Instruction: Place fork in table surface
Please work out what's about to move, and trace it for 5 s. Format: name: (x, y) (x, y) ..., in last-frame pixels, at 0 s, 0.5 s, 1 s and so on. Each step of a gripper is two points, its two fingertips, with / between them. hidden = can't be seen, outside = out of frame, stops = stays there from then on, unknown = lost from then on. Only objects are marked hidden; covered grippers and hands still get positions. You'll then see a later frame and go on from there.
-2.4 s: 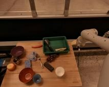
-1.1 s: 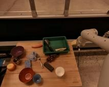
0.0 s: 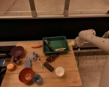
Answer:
robot's right gripper: (68, 45)/(79, 45) (58, 47)/(67, 44) (48, 53)/(56, 47) (48, 53)/(57, 47) (47, 54)/(55, 47) (36, 60)/(43, 50) (35, 61)/(41, 51) (33, 66)/(38, 55) (31, 68)/(36, 58) (33, 67)/(41, 58) (35, 65)/(43, 57)

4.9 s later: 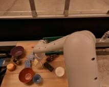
metal fork: (41, 63) (41, 63) (41, 63) (41, 63) (40, 63) (40, 63) (41, 63) (40, 57) (41, 50) (41, 48) (40, 48)
robot's right gripper: (35, 65)/(43, 57) (33, 65)/(41, 58) (33, 67)/(41, 59) (36, 66)/(41, 61) (38, 64)/(40, 62) (38, 64)/(40, 63) (38, 64)/(40, 62) (38, 59)/(40, 57) (39, 51)/(41, 50) (38, 48)/(40, 46) (38, 49)/(39, 47)

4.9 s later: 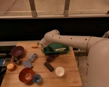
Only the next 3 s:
metal fork: (40, 47) (38, 53) (38, 58) (41, 62) (42, 63) (42, 64) (42, 64)
robot's right gripper: (38, 48)/(39, 47) (35, 54)/(37, 52) (35, 58)/(36, 56) (36, 62)/(38, 59) (35, 64)/(41, 58) (34, 64)/(40, 57) (36, 59)/(42, 52)

